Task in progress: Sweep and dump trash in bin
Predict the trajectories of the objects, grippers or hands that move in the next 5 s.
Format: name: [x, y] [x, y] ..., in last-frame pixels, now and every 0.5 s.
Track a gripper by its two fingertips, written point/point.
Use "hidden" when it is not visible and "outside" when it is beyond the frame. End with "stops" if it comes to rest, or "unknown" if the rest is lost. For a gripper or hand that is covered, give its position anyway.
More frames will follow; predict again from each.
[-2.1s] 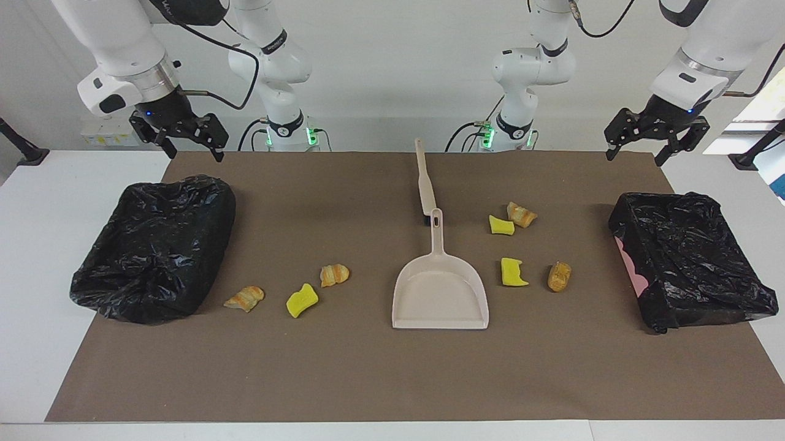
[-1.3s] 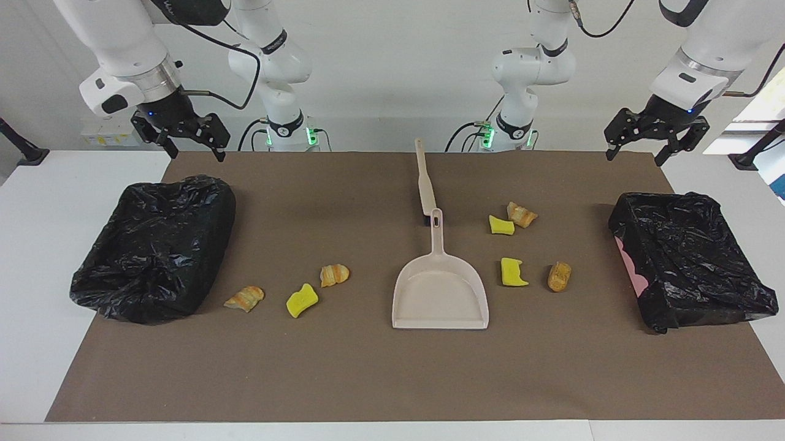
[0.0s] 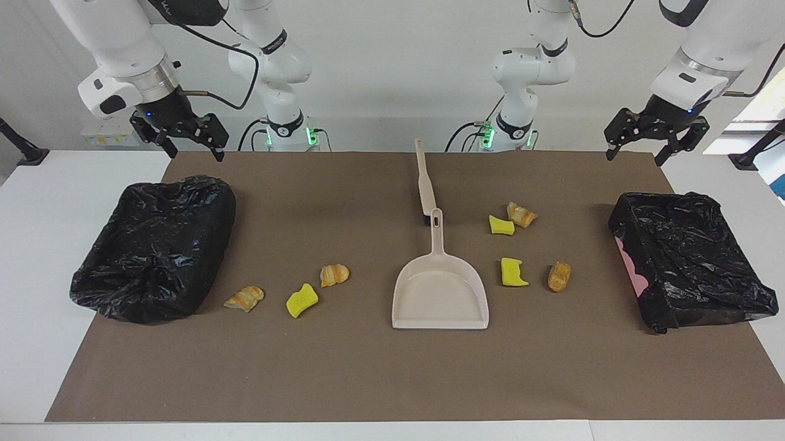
beige dustpan: [440, 287] [440, 287] [440, 287] [440, 287] [440, 287] [440, 287] [440, 287] [433, 287] [412, 283] [393, 273] [381, 266]
robot's right gripper: [176, 155]/[219, 158] [194, 168]/[237, 168] [261, 208]/[303, 203] [334, 226]/[373, 225] [390, 226]/[426, 228] [416, 233]/[450, 234] [429, 237]/[444, 237] [428, 239]/[439, 239] [393, 235]/[405, 234] [356, 223]/[367, 218] [328, 236]/[335, 227]

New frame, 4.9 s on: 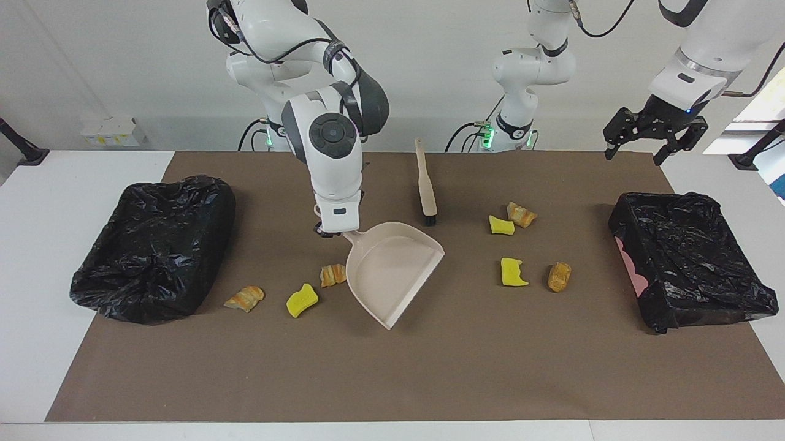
beige dustpan: [388, 268] [358, 257] [348, 246] [351, 244] [352, 243] [353, 243] [372, 241] [388, 242] stops
beige hand brush: [426, 186] [426, 186] [426, 186] [426, 186] [426, 186] [426, 189] [445, 202] [503, 221] [564, 244] [572, 258] [547, 256]
brown bread roll: [559, 277] [559, 277] [559, 277] [559, 277] [559, 277] [559, 277] [559, 277] [559, 277] [559, 277] [555, 277] [533, 273]
robot's left gripper: [610, 157]/[655, 161] [522, 151]/[564, 157] [447, 148]/[481, 152] [412, 154]/[442, 155] [411, 158]/[429, 158] [418, 160]/[425, 160] [430, 172]/[438, 172] [487, 186]/[496, 185] [557, 206]/[566, 205] [557, 224]/[566, 223] [535, 221]/[544, 221]
robot's right gripper: [336, 233]/[344, 224] [302, 246]/[305, 235] [296, 248]/[296, 238] [300, 246]/[299, 235] [302, 246]/[301, 235] [302, 245]/[301, 235] [321, 241]/[320, 231] [345, 238]/[345, 228] stops

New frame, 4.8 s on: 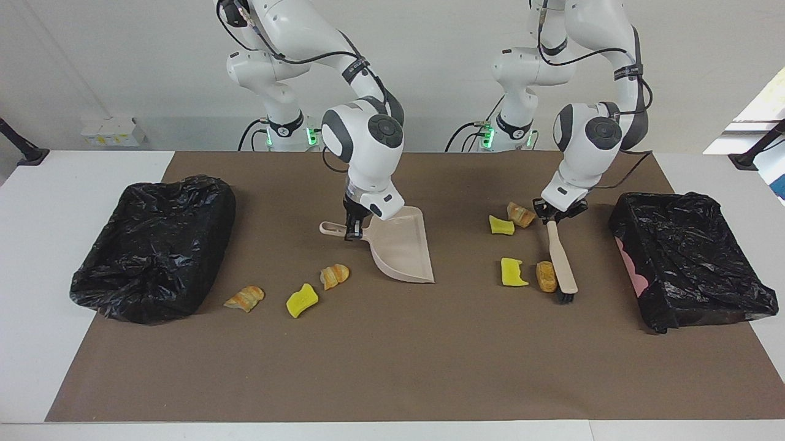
beige hand brush: [559, 258] [527, 252] [483, 238] [471, 232] [459, 225] [451, 213] [476, 197] [530, 187] [537, 191] [517, 210] [489, 226]
yellow sponge piece: [513, 272] [490, 263] [448, 250] [437, 245] [426, 240] [414, 236] [406, 236] stops
small yellow sponge piece: [500, 225] [500, 225] [500, 225] [500, 225] [500, 225] [500, 225] [500, 225] [500, 225] [500, 225] [490, 232] [461, 241]
brown bread roll: [546, 277] [512, 268] [467, 255] [456, 249] [445, 243] [435, 243] [440, 248] [449, 252] stops
striped croissant: [521, 216] [521, 216] [521, 216] [521, 216] [521, 216] [521, 216] [521, 216] [521, 216] [521, 216] [509, 225] [479, 238]
robot's left gripper: [544, 223]/[553, 223] [519, 216]/[528, 217] [479, 204]/[487, 205] [460, 195]/[469, 196] [455, 192]/[463, 192] [431, 181]/[439, 181] [467, 157]/[476, 156] [510, 153]/[518, 150] [508, 162]/[514, 158] [488, 182]/[494, 178] [469, 200]/[476, 197]

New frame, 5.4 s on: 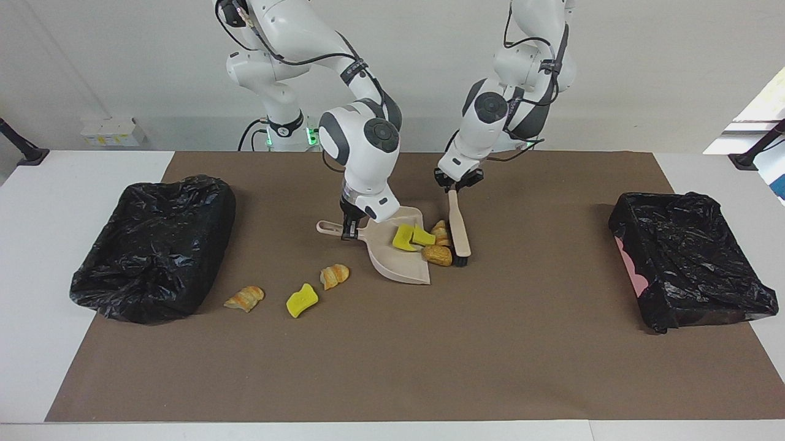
beige dustpan: [390, 244] [392, 244] [396, 253] [387, 261] [350, 259] [297, 256] [241, 247] [166, 224] [116, 210] [104, 204] [94, 193]
beige hand brush: [457, 225] [422, 212] [429, 212] [450, 209] [434, 186] [424, 172] stops
yellow sponge piece: [404, 238] [378, 244] [381, 259] [371, 267] [331, 268] [275, 265] [212, 255] [139, 232] [93, 218] [108, 227] [137, 241]
small yellow sponge piece: [423, 236] [388, 230] [388, 241] [377, 249] [339, 248] [285, 244] [225, 233] [156, 212] [111, 200] [130, 211] [161, 225]
brown bread roll: [438, 255] [405, 252] [402, 270] [392, 279] [354, 280] [299, 278] [235, 269] [162, 245] [115, 232] [142, 240] [183, 247]
striped croissant: [440, 233] [406, 224] [401, 233] [393, 239] [359, 238] [308, 233] [254, 225] [187, 204] [142, 193] [156, 201] [182, 208]
robot's left gripper: [446, 191]/[454, 192] [414, 178]/[422, 180] [420, 178]/[428, 178] [436, 176]/[444, 175] [423, 154]/[431, 154] [414, 146]/[422, 146] [413, 146]/[422, 145] [402, 170]/[430, 168] [440, 213]/[473, 214] [536, 210]/[575, 215] [586, 176]/[630, 181]
robot's right gripper: [345, 239]/[346, 230] [345, 239]/[346, 230] [348, 247]/[349, 238] [336, 256]/[338, 247] [296, 256]/[298, 245] [234, 253]/[238, 242] [174, 241]/[180, 229] [87, 207]/[94, 196] [30, 192]/[38, 181] [50, 179]/[59, 169] [12, 153]/[23, 144]

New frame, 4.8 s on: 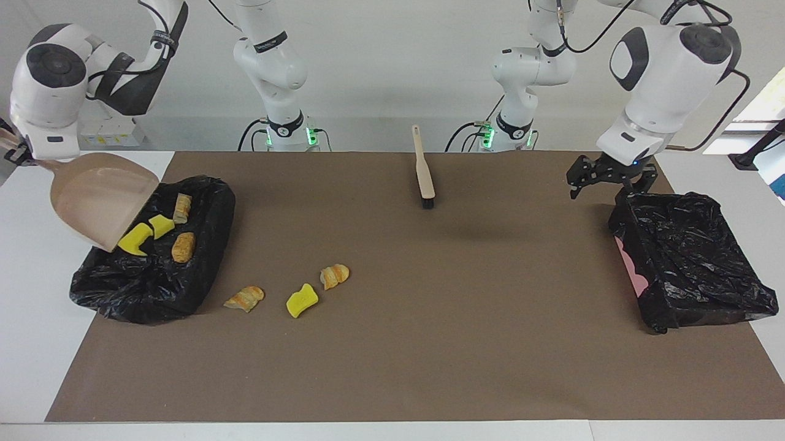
beige dustpan: [98, 195] [91, 191] [155, 212] [229, 236] [285, 264] [335, 277] [376, 289] [413, 301] stops
robot's left gripper: [575, 195]/[617, 200] [592, 161]/[637, 166] [597, 158]/[642, 163] [610, 156]/[655, 160] [609, 154]/[655, 159] [609, 154]/[654, 158] [607, 153]/[652, 157] [606, 153]/[652, 157] [606, 153]/[651, 157] [605, 153]/[650, 157] [587, 159]/[634, 165]
robot's right gripper: [25, 160]/[35, 151] [15, 154]/[25, 145] [85, 184]/[94, 175] [165, 207]/[174, 198] [238, 229]/[248, 221] [310, 233]/[322, 229] [371, 233]/[383, 232] [403, 250]/[414, 250] [405, 251]/[424, 251] [397, 224]/[432, 222] [412, 176]/[443, 173]

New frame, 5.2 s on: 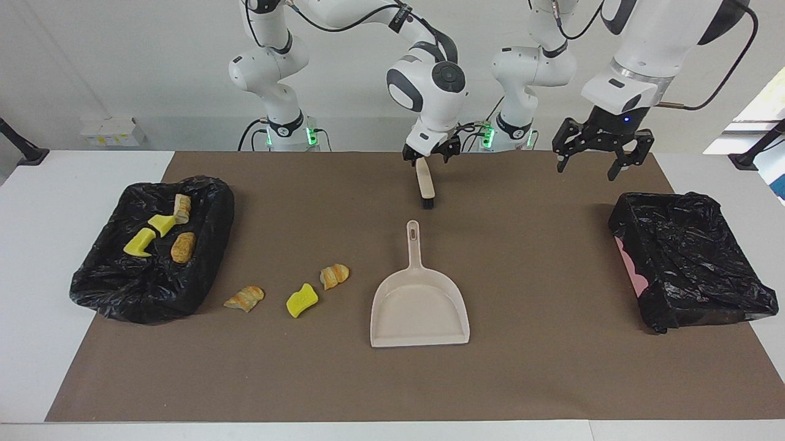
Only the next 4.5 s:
beige dustpan: [418, 301] [418, 301] [418, 301] [418, 301] [418, 301] [417, 302] [422, 301] [428, 290] [424, 272] [421, 263]
beige hand brush: [423, 169] [423, 169] [422, 171] [398, 177] [355, 195] [320, 225] [278, 251] [236, 269] [248, 276] [301, 267]
striped croissant: [245, 298] [245, 298] [245, 298] [245, 298] [245, 298] [245, 298] [245, 298] [245, 299] [265, 300] [318, 293]
yellow sponge piece: [302, 300] [302, 300] [302, 300] [302, 300] [302, 300] [302, 300] [302, 300] [302, 300] [307, 301] [335, 301]
robot's left gripper: [564, 169]/[611, 176] [505, 192]/[550, 201] [456, 213]/[495, 222] [408, 235]/[444, 240] [390, 242]/[422, 245] [412, 254]/[423, 255] [422, 256]/[434, 258] [457, 239]/[467, 245] [460, 236]/[466, 245] [462, 233]/[467, 242]
robot's right gripper: [414, 165]/[444, 162] [406, 150]/[431, 148] [414, 150]/[422, 150] [395, 151]/[403, 152] [358, 164]/[366, 166] [321, 193]/[329, 194] [272, 218]/[282, 219] [228, 236]/[238, 238] [246, 241]/[256, 242] [296, 233]/[305, 233]

